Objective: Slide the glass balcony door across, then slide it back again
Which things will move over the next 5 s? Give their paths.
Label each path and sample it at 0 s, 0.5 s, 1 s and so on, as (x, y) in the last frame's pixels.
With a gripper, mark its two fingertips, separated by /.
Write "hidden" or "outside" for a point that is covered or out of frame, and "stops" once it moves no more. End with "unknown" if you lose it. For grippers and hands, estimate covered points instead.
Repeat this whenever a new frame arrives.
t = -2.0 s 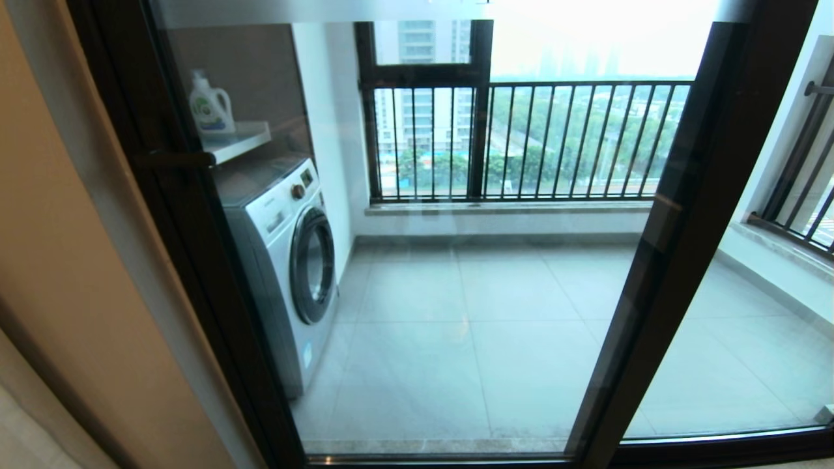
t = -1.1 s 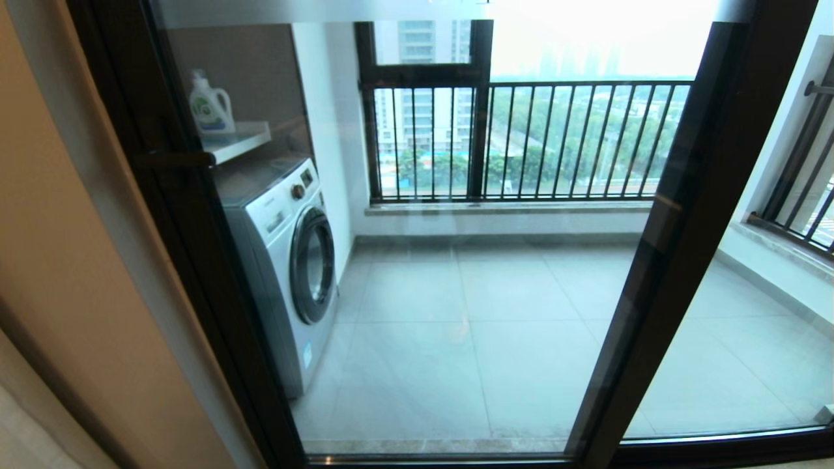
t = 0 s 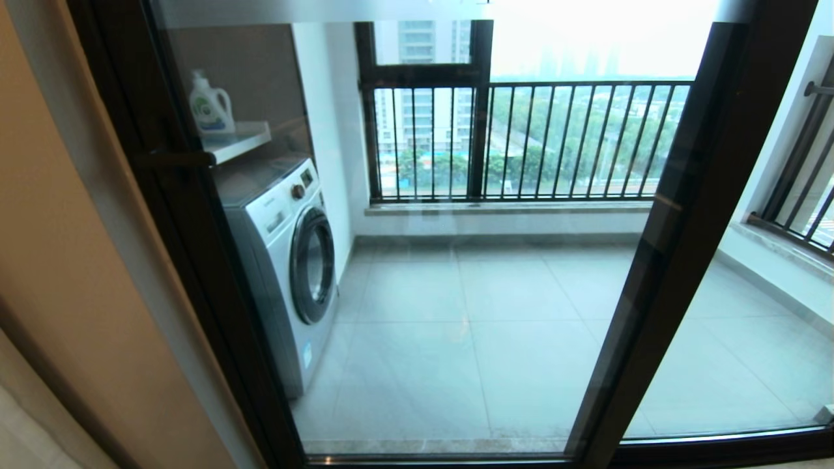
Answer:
left gripper: outside (32, 235)/(33, 243) (149, 121)/(151, 128) (190, 137)/(191, 143) (183, 136)/(185, 143) (185, 139)/(187, 147) (190, 138)/(191, 145) (192, 144)/(194, 151) (188, 145)/(190, 153) (176, 138)/(178, 146) (164, 131)/(167, 139)

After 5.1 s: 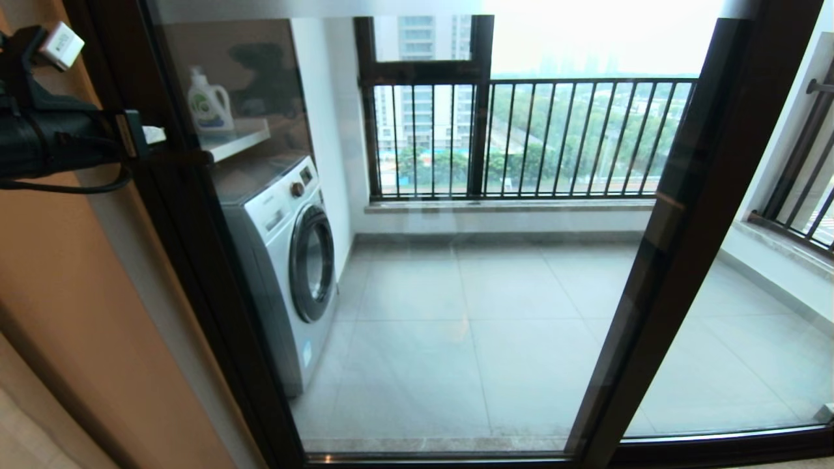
left gripper: (163, 130)/(165, 138) (174, 131)/(177, 139) (189, 140)/(192, 147) (194, 148)/(195, 155) (194, 160)/(195, 167) (193, 177)/(194, 183) (182, 190)/(183, 197) (174, 193)/(175, 199) (155, 191)/(158, 199) (148, 184)/(150, 192) (145, 175)/(146, 183)

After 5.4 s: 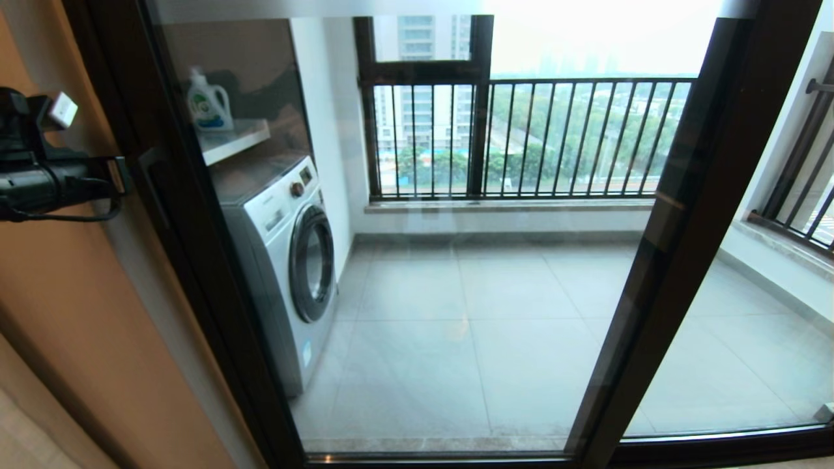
black-framed sliding glass door: (453, 224) (457, 224) (467, 224) (490, 225) (526, 227) (552, 229) (569, 231) (587, 233) (603, 235) (620, 236) (638, 237)
left gripper: (142, 168)/(143, 176) (150, 167)/(151, 175) (165, 166)/(166, 174) (200, 164)/(201, 172) (255, 163)/(257, 171) (293, 162)/(295, 169) (325, 167)/(326, 175) (359, 169)/(360, 177) (394, 168)/(395, 176) (408, 171)/(409, 179) (418, 174)/(418, 182)

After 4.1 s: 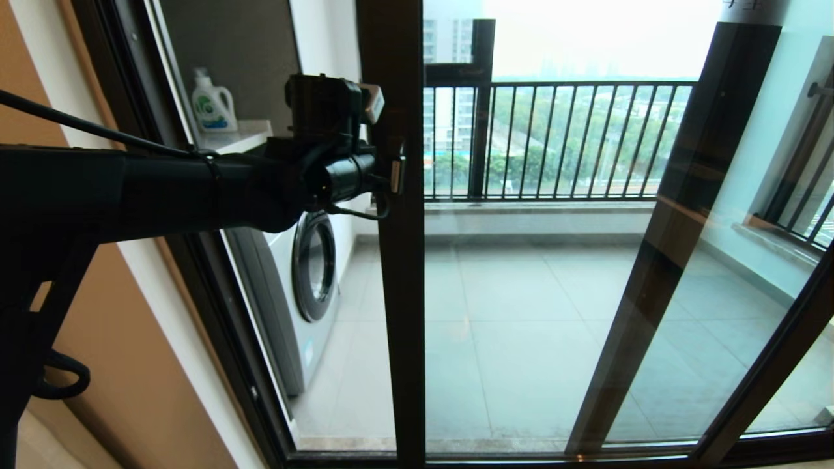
black-framed sliding glass door: (605, 236) (622, 236) (640, 237) (648, 238) stops
left gripper: (399, 168)/(400, 176) (409, 171)/(410, 179) (420, 175)/(420, 182) (310, 156)/(311, 165) outside outside outside outside outside outside outside

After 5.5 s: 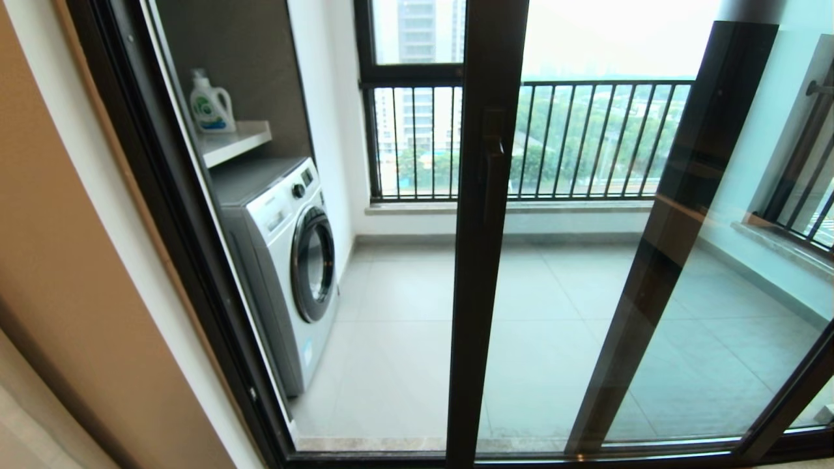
black-framed sliding glass door: (648, 238) (648, 238) (648, 238) (648, 238) (648, 238) (649, 238) (655, 239) (672, 242) (695, 247) (713, 251) (723, 254)
right gripper: outside (687, 182)/(684, 190) (526, 137)/(525, 146) (475, 159)/(474, 167) (463, 171)/(463, 179) (468, 172)/(468, 179) (478, 169)/(477, 177) (509, 166)/(507, 174) (554, 161)/(553, 168) (578, 154)/(577, 162) (576, 151)/(574, 159)

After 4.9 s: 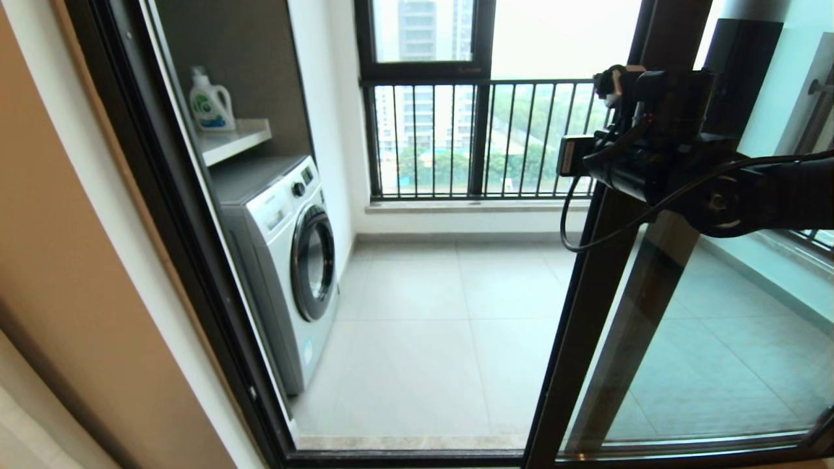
black-framed sliding glass door: (722, 254) (725, 255) (728, 256) (735, 258) (749, 262) (759, 265) stops
right gripper: (571, 151)/(569, 159) (589, 152)/(588, 160) (606, 152)/(604, 160) (624, 153)/(622, 160) (649, 153)/(648, 161) (661, 152)/(659, 160) (645, 146)/(644, 154) (666, 140)/(663, 148) (685, 135)/(683, 145) outside outside

